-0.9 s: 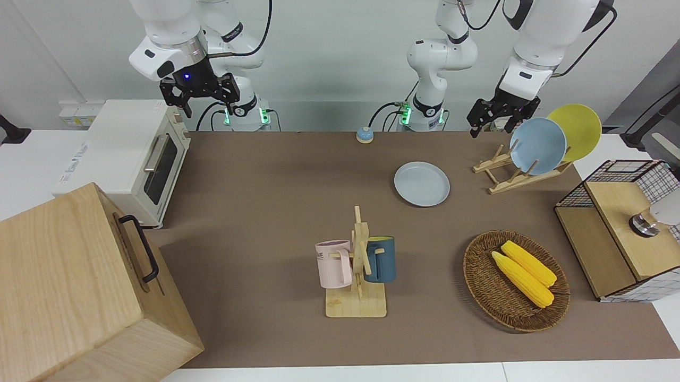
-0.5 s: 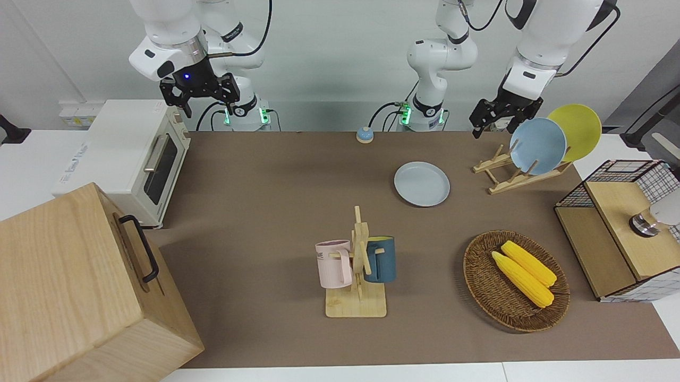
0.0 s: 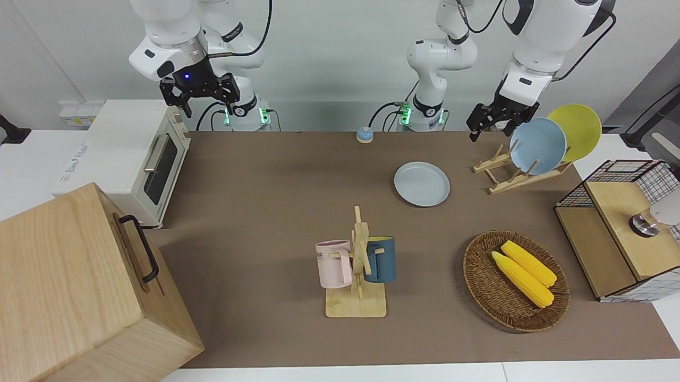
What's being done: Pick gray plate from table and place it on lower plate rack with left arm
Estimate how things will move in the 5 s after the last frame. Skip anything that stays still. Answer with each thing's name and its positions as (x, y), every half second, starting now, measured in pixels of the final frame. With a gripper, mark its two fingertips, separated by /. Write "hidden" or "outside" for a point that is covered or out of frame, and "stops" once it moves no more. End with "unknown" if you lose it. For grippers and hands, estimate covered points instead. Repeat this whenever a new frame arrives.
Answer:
gray plate: (422, 184) (422, 184) (422, 184) (422, 184) (422, 184) (421, 185) (421, 186) (425, 192) (437, 188) (468, 173) (496, 158)
robot's left gripper: (474, 139)/(505, 134) (469, 148)/(500, 142) (461, 167)/(489, 161) (447, 171)/(473, 165) (437, 177)/(461, 172) (437, 183)/(456, 178) (444, 182)/(446, 182) (447, 184)/(448, 184) (457, 181)/(458, 181) (495, 159)/(495, 159) (525, 139)/(526, 139)

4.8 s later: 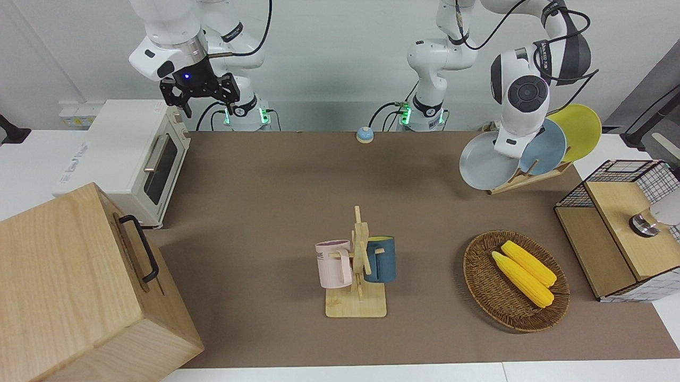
gray plate: (489, 161) (508, 154) (513, 153) (509, 157) stops
robot's left gripper: (517, 144)/(518, 144) (536, 133)/(536, 132) (538, 132)/(538, 131) (527, 135)/(528, 135) (527, 136)/(528, 136) (526, 137)/(527, 137) (516, 146)/(525, 139) (491, 167)/(514, 146) (473, 174)/(496, 154) (457, 165)/(485, 151) (458, 155)/(488, 145)

